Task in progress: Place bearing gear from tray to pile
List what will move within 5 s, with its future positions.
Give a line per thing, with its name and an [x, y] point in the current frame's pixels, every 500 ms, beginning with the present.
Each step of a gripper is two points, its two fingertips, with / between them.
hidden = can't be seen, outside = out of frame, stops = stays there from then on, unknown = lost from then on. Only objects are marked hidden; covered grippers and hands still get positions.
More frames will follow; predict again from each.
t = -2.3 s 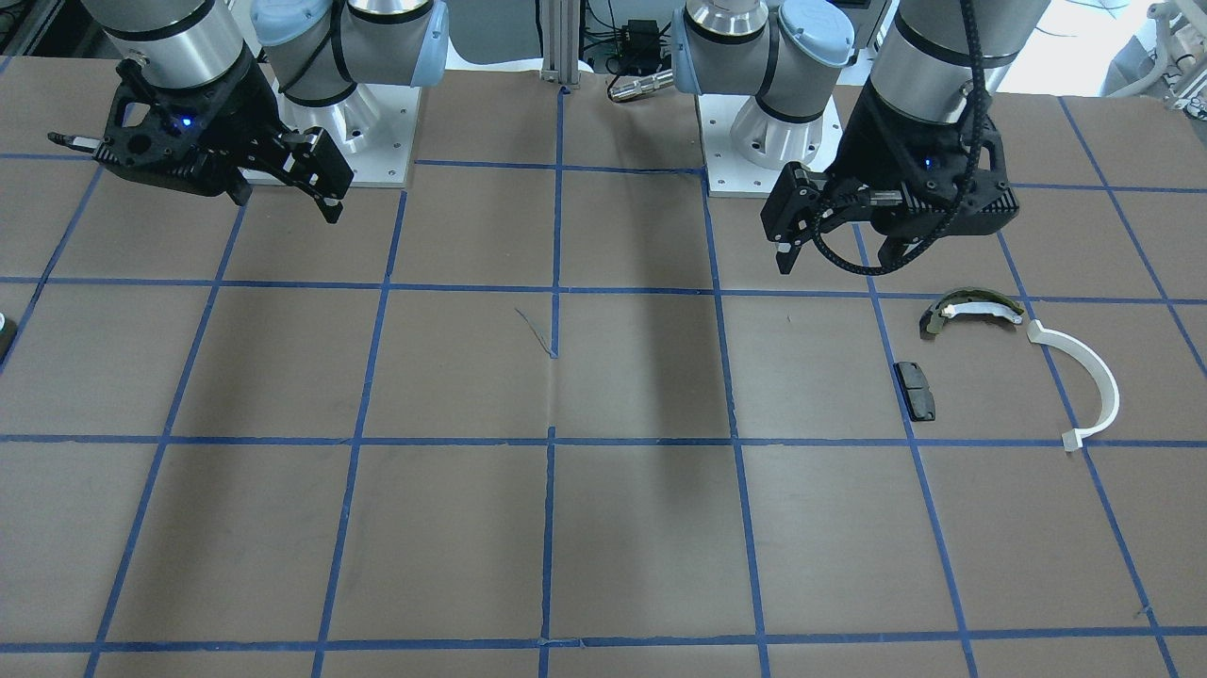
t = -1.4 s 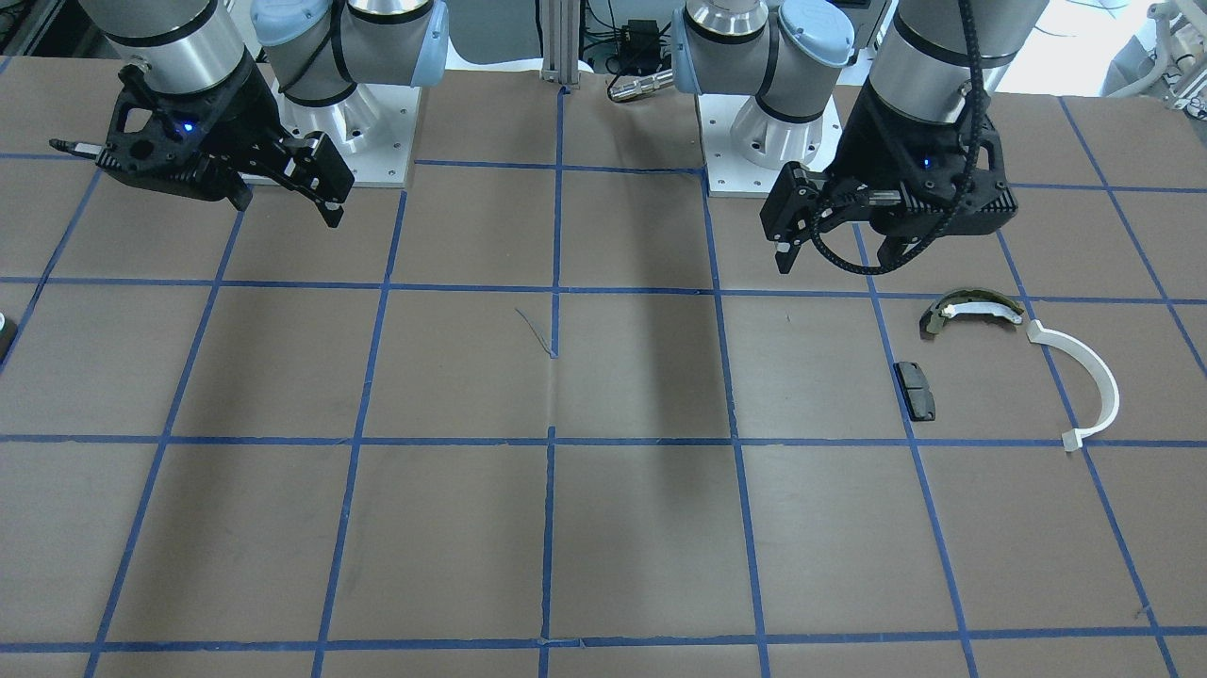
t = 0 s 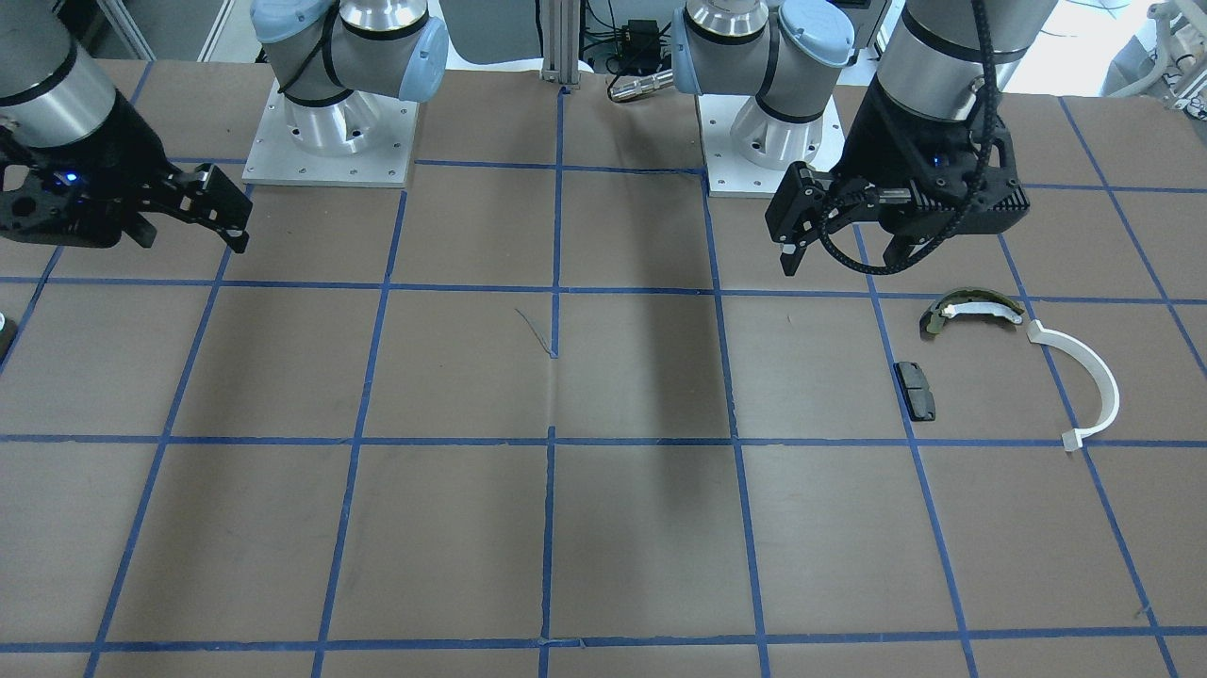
robot's right gripper: [237, 246]/[151, 242] [94, 283]/[2, 298] outside outside outside outside outside outside outside outside [75, 354]/[64, 360]

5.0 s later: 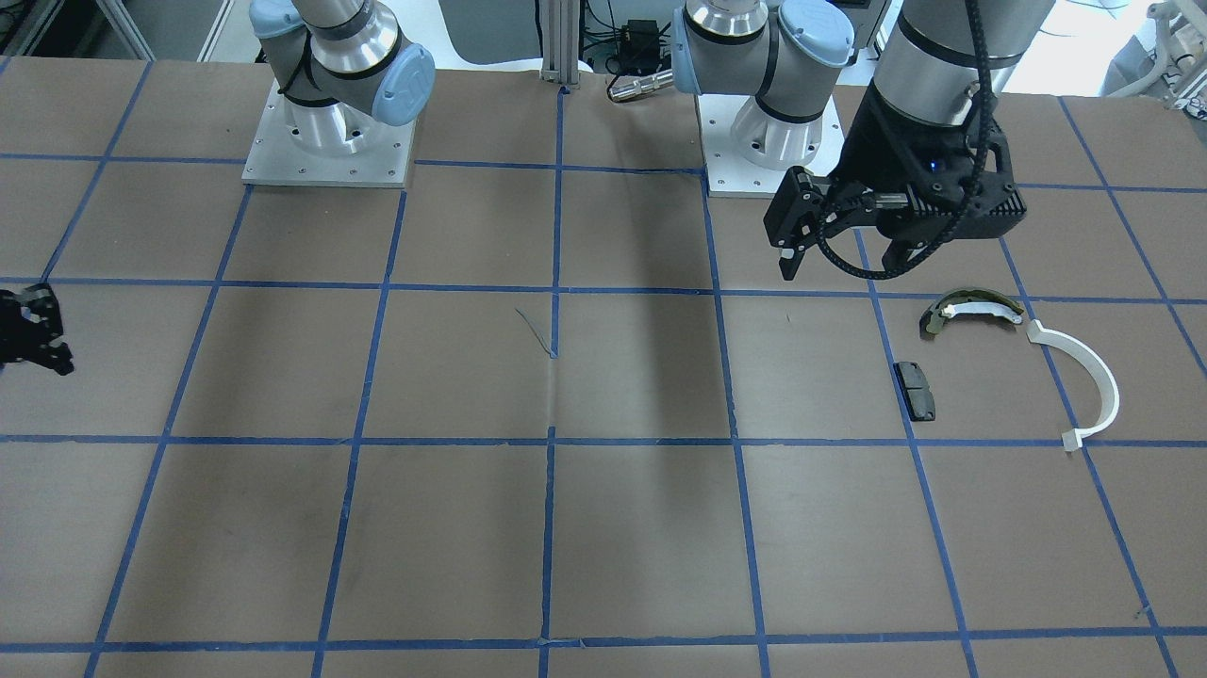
robot's left gripper: [885, 273]/[791, 275] [913, 277]/[818, 282] [900, 270]/[809, 277] [878, 262]/[788, 268] [870, 266]/[779, 269] [875, 281]/[782, 283] [802, 284]/[719, 289] [687, 325]/[615, 331] [644, 357]/[581, 364] [638, 369]/[575, 374] [627, 376]/[582, 381]
robot's right gripper: [65, 353]/[54, 359] [262, 367]/[251, 371] [473, 354]/[463, 356] [592, 360]/[582, 361] [612, 361]/[589, 365] [558, 369]/[491, 376] [329, 352]/[252, 363] [127, 324]/[45, 335] [2, 311]/outside outside outside

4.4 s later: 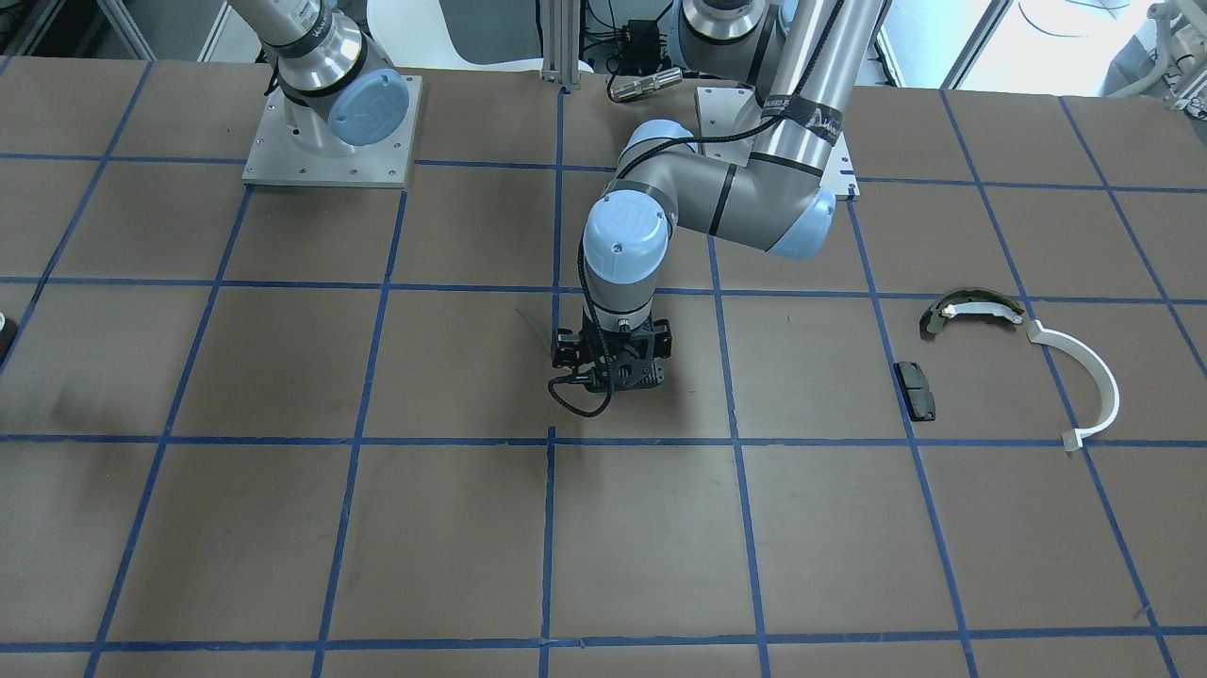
robot's left gripper: [638, 367]/[576, 373] [627, 376]/[581, 381] [610, 380]/[599, 382] [630, 377]/[621, 378] [770, 385]/[761, 388] [918, 398]/[908, 399] [979, 389]/[969, 390] [992, 391]/[983, 391] [1015, 387]/[968, 389] [992, 387]/[918, 393] [894, 354]/[810, 361]
robot's right gripper: outside outside outside outside outside outside outside outside [31, 352]/[12, 351] [243, 366]/[227, 361] [454, 360]/[439, 356]

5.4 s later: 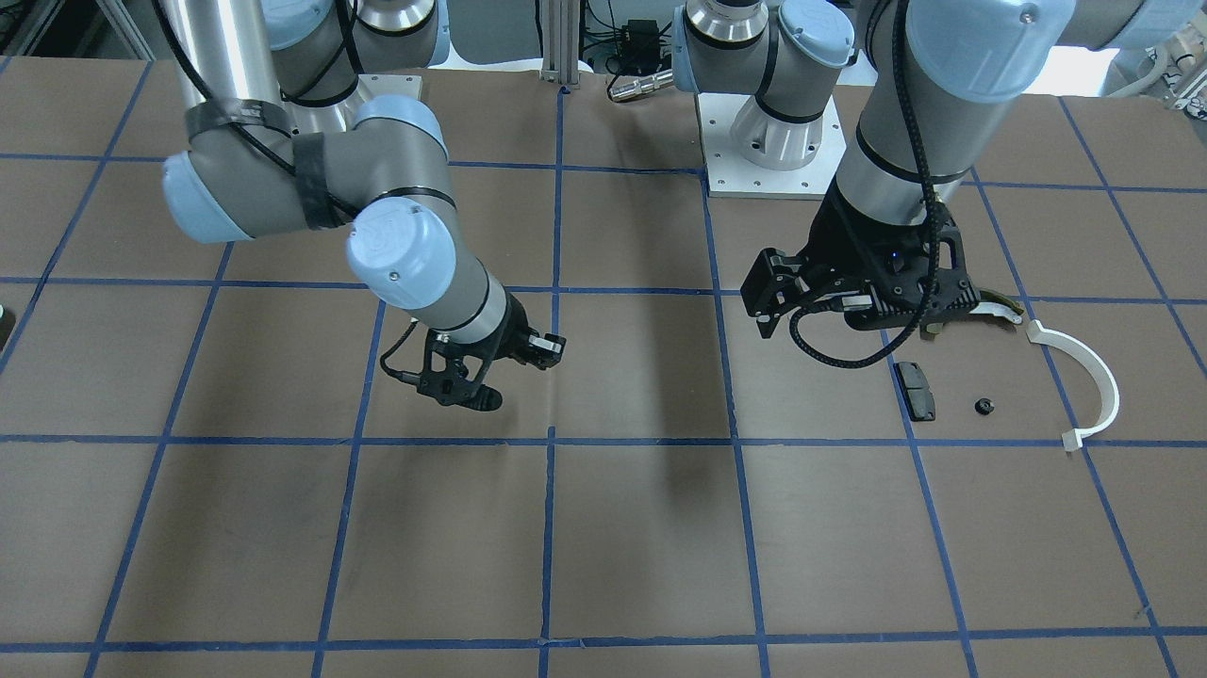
robot's left gripper: [853, 321]/[766, 331] [846, 308]/[759, 318] [841, 308]/[756, 318] [795, 324]/[713, 334] [651, 365]/[581, 376] [622, 371]/[560, 380] [634, 361]/[574, 371] [623, 369]/[588, 374] [621, 380]/[605, 382] [774, 431]/[757, 433] [969, 432]/[953, 432]
robot's right gripper: [545, 360]/[530, 356] [594, 364]/[580, 360] [608, 371]/[580, 364] [536, 384]/[472, 368] [403, 329]/[330, 315] [329, 239]/[246, 226] [323, 212]/[238, 198] [325, 216]/[241, 203] stops

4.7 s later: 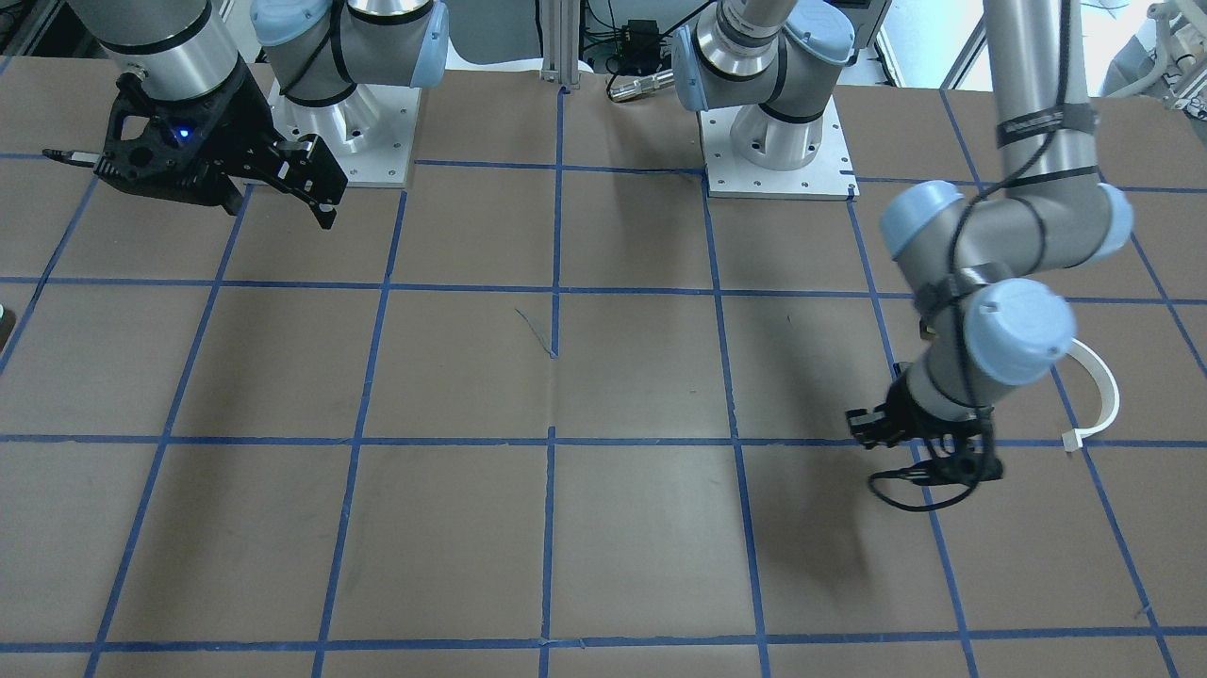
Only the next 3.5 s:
robot's left gripper: [872, 440]/[855, 441] [1002, 429]/[985, 429] [1028, 423]/[1012, 423] [1049, 416]/[1003, 416] [1053, 404]/[982, 406] [943, 327]/[861, 342] [845, 267]/[757, 276] [831, 275]/[745, 281]

